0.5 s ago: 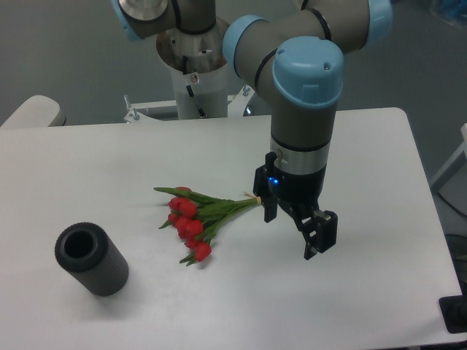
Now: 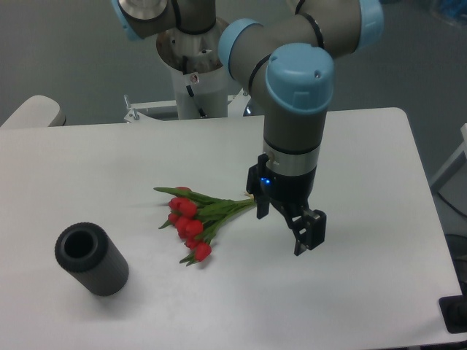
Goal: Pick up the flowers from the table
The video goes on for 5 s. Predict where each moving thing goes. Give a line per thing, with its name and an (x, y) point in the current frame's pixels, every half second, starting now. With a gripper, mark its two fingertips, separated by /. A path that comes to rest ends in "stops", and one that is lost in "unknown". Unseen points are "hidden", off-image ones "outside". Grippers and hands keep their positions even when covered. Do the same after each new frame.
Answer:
red tulip bouquet: (212, 214) (212, 214) (212, 214) (212, 214) (212, 214) (212, 214) (211, 214) (212, 216) (215, 217) (197, 231) (173, 248)
gripper: (298, 250)/(263, 217) (266, 232)/(237, 200) (245, 227)/(222, 195) (239, 222)/(218, 192) (233, 216)/(212, 187) (228, 220)/(208, 192) (225, 221)/(210, 199) (224, 220)/(217, 208) (225, 220)/(219, 210) (214, 239)/(207, 227) (198, 255)/(188, 242)

